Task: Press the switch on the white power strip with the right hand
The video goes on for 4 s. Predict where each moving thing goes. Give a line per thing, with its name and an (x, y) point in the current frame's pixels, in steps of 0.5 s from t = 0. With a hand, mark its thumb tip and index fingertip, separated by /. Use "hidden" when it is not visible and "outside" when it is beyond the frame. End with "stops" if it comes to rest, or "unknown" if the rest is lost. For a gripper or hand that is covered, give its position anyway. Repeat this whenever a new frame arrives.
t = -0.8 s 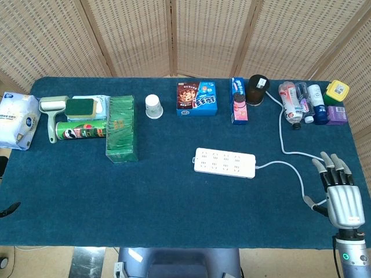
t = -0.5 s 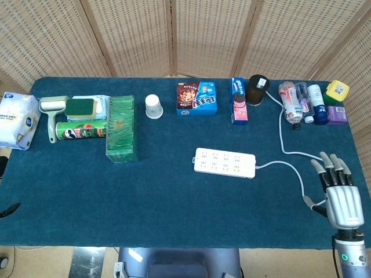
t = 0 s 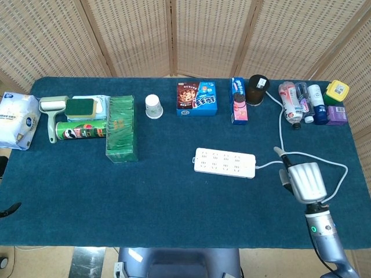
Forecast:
right robot hand: (281, 171)/(275, 148) (259, 171)/(254, 160) (252, 174)/(244, 163) (252, 174)/(245, 163) (252, 174)/(245, 164) (251, 173)/(245, 163) (250, 174)/(244, 164) (247, 172)/(241, 158) (265, 183)/(259, 158)

